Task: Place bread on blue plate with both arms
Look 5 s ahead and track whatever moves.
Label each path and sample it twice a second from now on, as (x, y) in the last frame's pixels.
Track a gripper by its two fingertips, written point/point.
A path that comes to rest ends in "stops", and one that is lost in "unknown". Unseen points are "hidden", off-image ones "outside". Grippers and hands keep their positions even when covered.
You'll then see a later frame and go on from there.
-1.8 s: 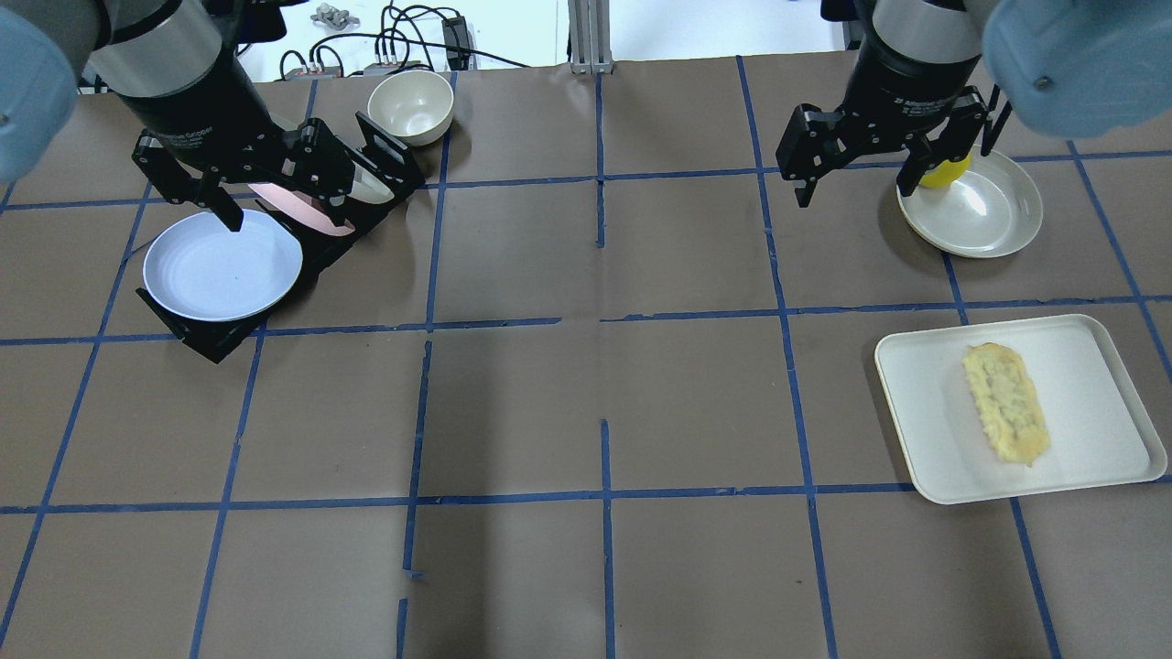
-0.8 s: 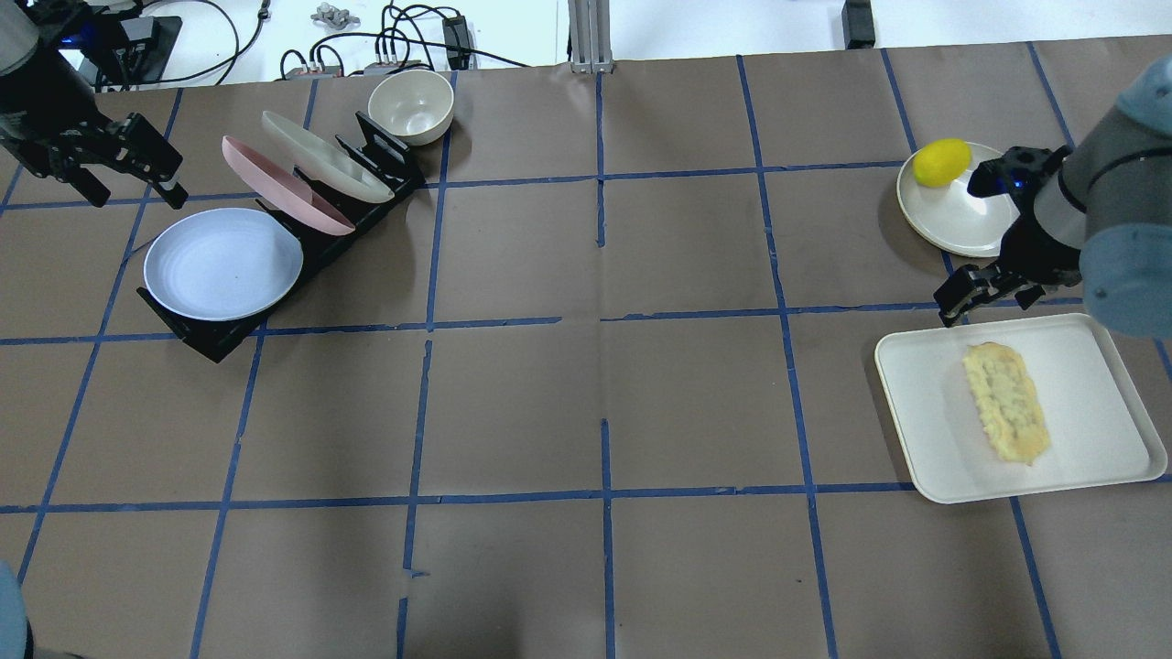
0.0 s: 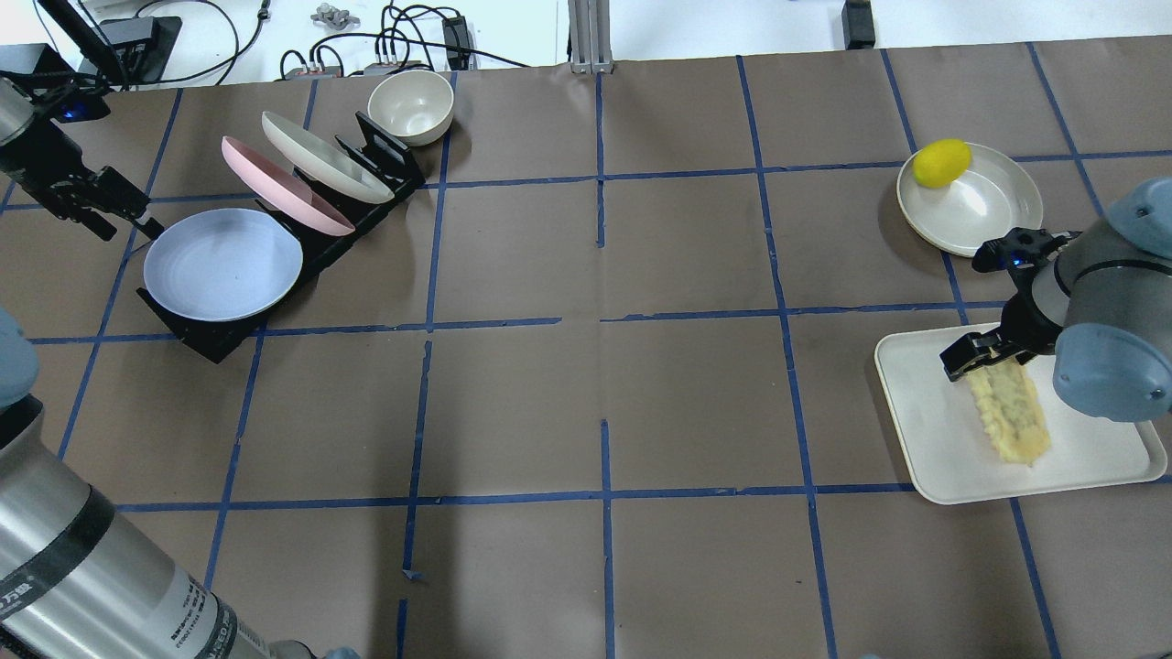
blue plate: (223, 264) (223, 264) (232, 269) (213, 264) (249, 279) (314, 289) (449, 283) (557, 284) (603, 301) (612, 311) (612, 311)
long yellow bread: (1007, 403) (1009, 408) (1009, 410) (1009, 407) (992, 361) (970, 323) (935, 314) (912, 308) (909, 312) (890, 322) (796, 299)
robot's left gripper: (111, 234)/(155, 233) (148, 247)/(184, 247) (175, 246)/(180, 246) (159, 240)/(161, 241) (136, 252)/(138, 252) (251, 265)/(253, 265) (401, 254)/(403, 254) (494, 258)/(496, 258) (538, 279)/(541, 280) (526, 265)/(546, 268) (401, 233)/(464, 237)
robot's right gripper: (954, 368)/(1020, 354) (962, 373)/(1023, 360) (977, 378)/(1005, 373) (993, 371)/(1001, 370) (986, 332)/(993, 331) (943, 269)/(951, 268) (893, 258)/(902, 257) (896, 260)/(905, 259) (894, 266)/(902, 265) (879, 274)/(887, 273) (790, 249)/(798, 247)

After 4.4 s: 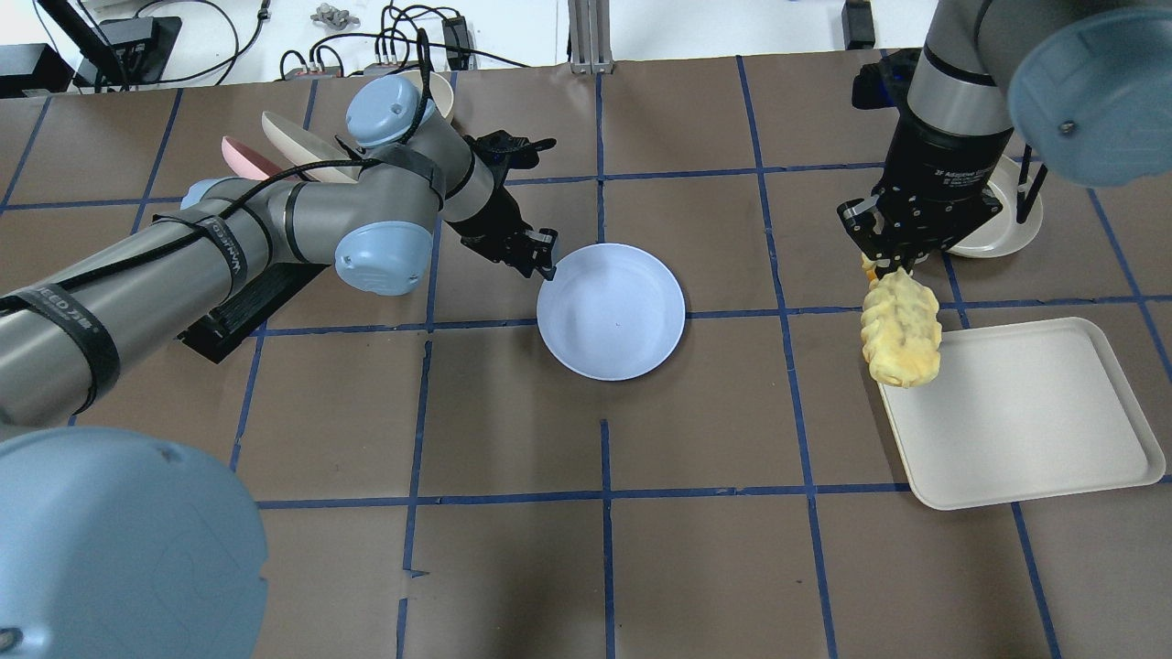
long yellow bread: (899, 324) (809, 302) (699, 279) (650, 285) (606, 291) (601, 289) stops
robot's left gripper: (533, 270)/(547, 271) (417, 234)/(477, 238) (301, 222)/(378, 227) (260, 197)/(346, 204) (239, 195)/(329, 202) (227, 195)/(320, 198) (226, 196)/(319, 198) (230, 200)/(322, 202) (233, 191)/(324, 193) (224, 193)/(316, 194) (219, 190)/(312, 190)
robot's right gripper: (883, 276)/(892, 275) (802, 251)/(811, 250) (690, 233)/(697, 231) (610, 240)/(620, 238) (600, 256)/(615, 252) (585, 240)/(638, 228) (600, 216)/(668, 203) (695, 165)/(775, 151) (794, 165)/(883, 154) (799, 187)/(889, 176) (799, 187)/(890, 176)

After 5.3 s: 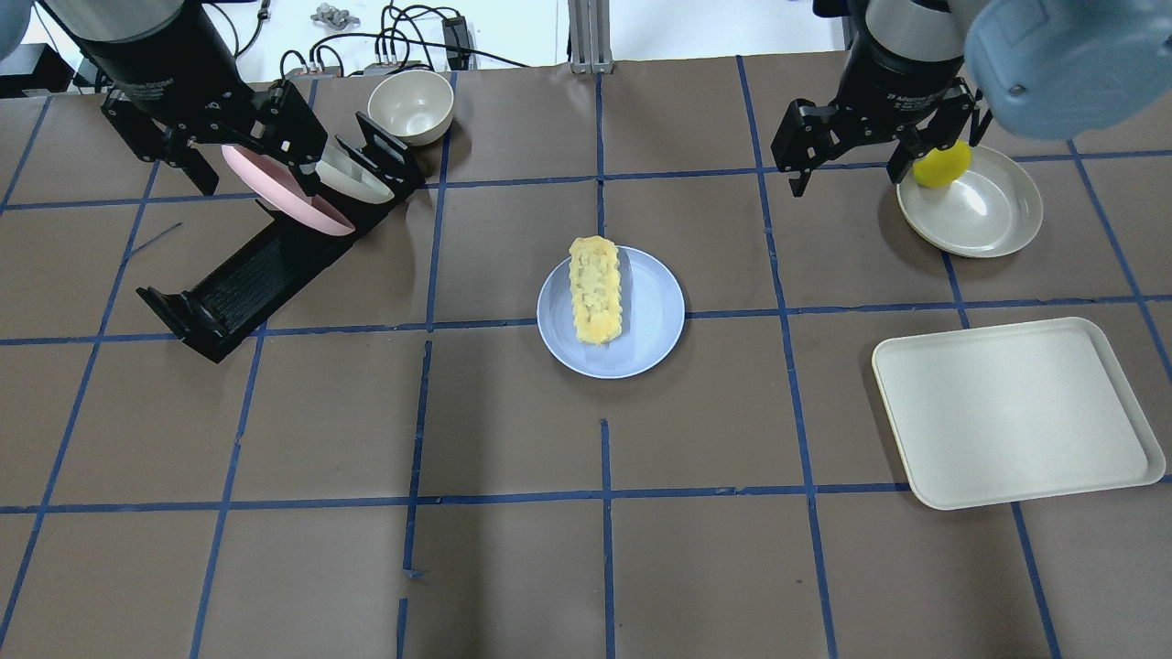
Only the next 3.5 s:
robot's left gripper: (218, 189)/(311, 189) (217, 187)/(310, 188) (216, 187)/(310, 188) (218, 190)/(311, 190) (216, 194)/(309, 195) (217, 200)/(311, 200) (215, 213)/(312, 211) (233, 220)/(329, 219)
robot's right gripper: (799, 186)/(890, 175) (799, 187)/(890, 176) (823, 192)/(922, 182) (829, 197)/(931, 189) (830, 203)/(932, 195) stops

